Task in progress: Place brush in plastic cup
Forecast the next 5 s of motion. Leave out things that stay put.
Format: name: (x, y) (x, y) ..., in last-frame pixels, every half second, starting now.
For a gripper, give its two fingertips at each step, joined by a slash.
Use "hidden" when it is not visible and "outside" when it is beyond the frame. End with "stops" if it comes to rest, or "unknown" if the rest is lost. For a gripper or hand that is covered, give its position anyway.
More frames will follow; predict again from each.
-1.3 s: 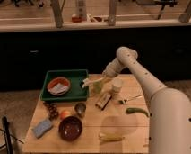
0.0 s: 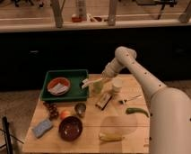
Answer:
white dish brush: (92, 82) (92, 86) (90, 89) (88, 89) stops
white paper cup: (117, 86) (116, 86) (114, 86) (111, 87) (111, 89) (110, 89) (110, 88) stops
robot's right gripper: (103, 87)/(100, 79) (105, 90)/(100, 75) stops

